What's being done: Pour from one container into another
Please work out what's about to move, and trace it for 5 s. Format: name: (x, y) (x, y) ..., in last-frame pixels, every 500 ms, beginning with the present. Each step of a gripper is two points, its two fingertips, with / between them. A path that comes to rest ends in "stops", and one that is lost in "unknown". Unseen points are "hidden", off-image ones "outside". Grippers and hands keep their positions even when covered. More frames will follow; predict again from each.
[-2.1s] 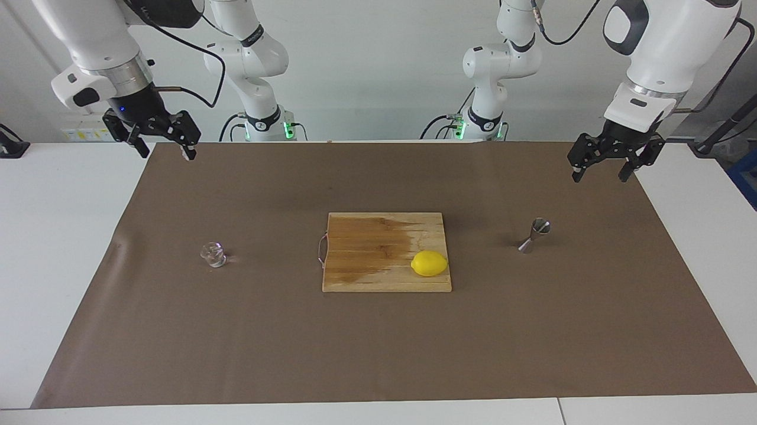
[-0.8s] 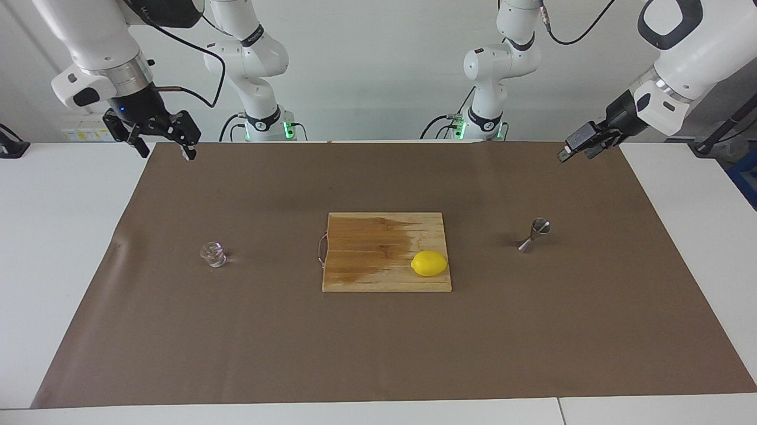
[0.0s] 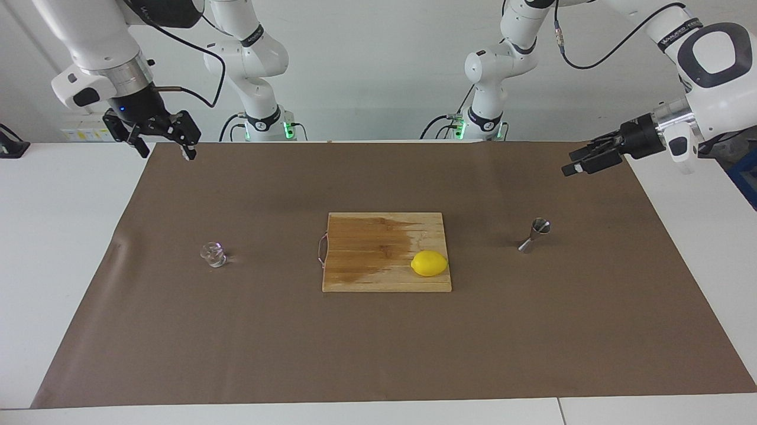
robot's left gripper: (569, 173)/(573, 158) (578, 183)/(571, 159) (582, 200)/(571, 173) (576, 217)/(564, 188) (573, 225)/(559, 196) (565, 235)/(552, 206) (559, 241)/(547, 212) (553, 245)/(542, 217) stops

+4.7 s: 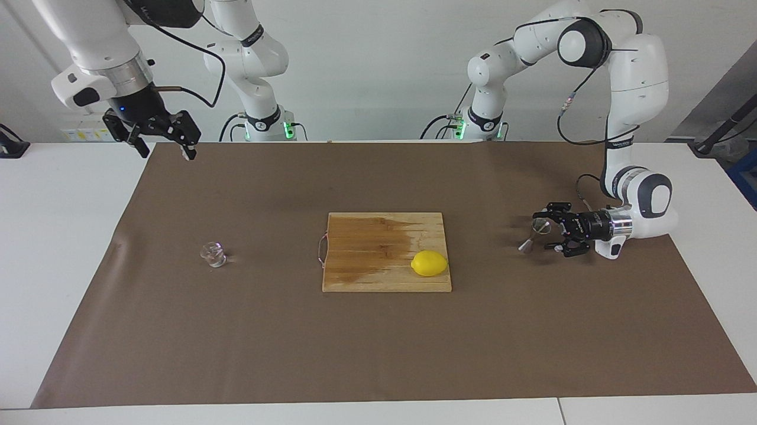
metal jigger: (535, 235) (535, 235) (535, 235) (535, 235) (535, 235) (535, 235) (535, 235) (534, 235) (528, 236) (498, 234) (459, 227)
robot's left gripper: (547, 246)/(536, 218) (548, 246)/(537, 217) (548, 246)/(537, 217) (548, 245)/(537, 216) (546, 244)/(536, 218) (543, 241)/(535, 220) (542, 240)/(535, 223) (541, 239)/(535, 224) (533, 239)/(527, 223) (497, 234)/(493, 218) (462, 228)/(460, 211)

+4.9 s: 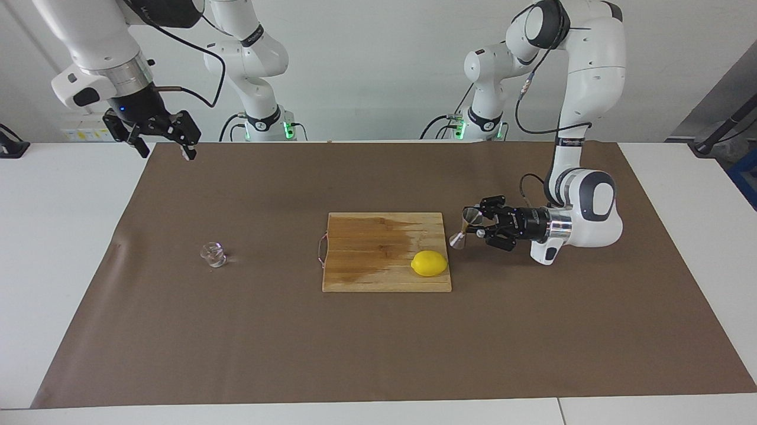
metal jigger: (466, 228) (435, 224) (403, 225) (386, 228) stops
robot's left gripper: (470, 228)/(468, 212) (431, 224)/(429, 208) (394, 231)/(391, 214) (382, 230)/(379, 214) (382, 233)/(379, 218) (382, 237)/(379, 222) (385, 241)/(381, 218) (391, 245)/(385, 217) (413, 248)/(410, 222) (453, 245)/(456, 223) (480, 236)/(496, 221)

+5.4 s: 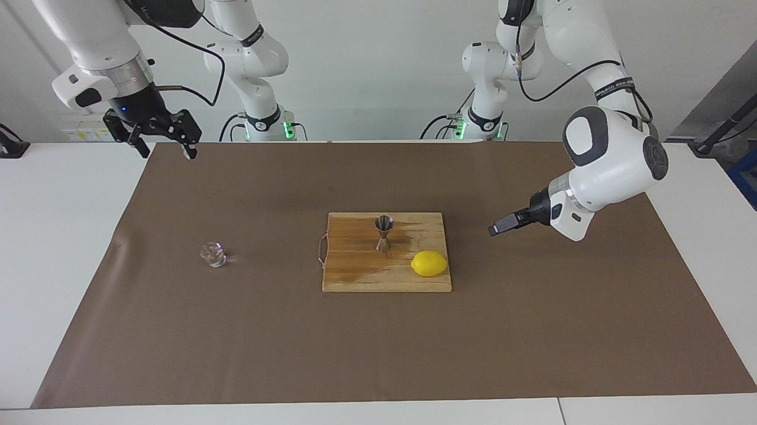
robot's left gripper: (503, 230)/(531, 226) (535, 217)/(572, 221) (549, 192)/(590, 198) (554, 178)/(595, 183) (561, 169)/(601, 173) (582, 162)/(622, 164) stops
robot's right gripper: (154, 156)/(198, 153) (159, 185)/(198, 166) (162, 229)/(187, 199) (178, 258)/(194, 227) (193, 270)/(207, 239) (201, 271)/(212, 239) (204, 271)/(215, 240) (208, 272)/(220, 241) (211, 273)/(223, 243) stops

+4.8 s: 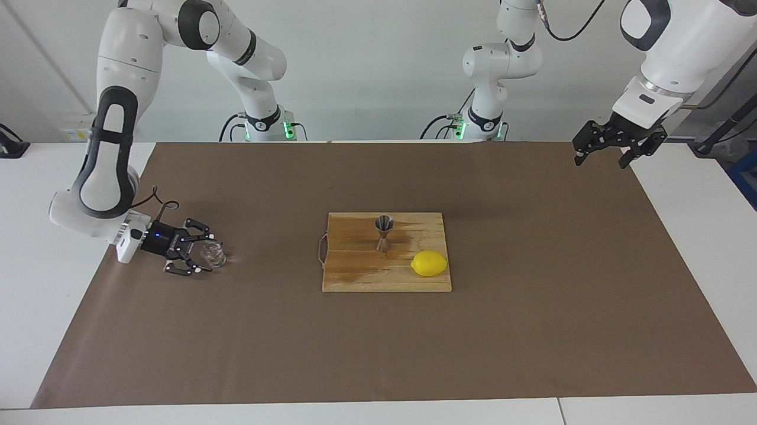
small clear glass: (214, 254) (214, 254) (216, 254) (219, 254) (243, 233) (297, 225) (330, 222) (356, 219) (370, 215) (374, 214) (376, 211)
robot's right gripper: (212, 270)/(221, 246) (215, 269)/(223, 247) (219, 266)/(225, 250) (222, 266)/(227, 250) (247, 250)/(251, 232) (302, 240)/(304, 222) (343, 240)/(346, 223) (360, 236)/(362, 220) (368, 232)/(372, 216) (370, 230)/(374, 214) (371, 225)/(376, 210)

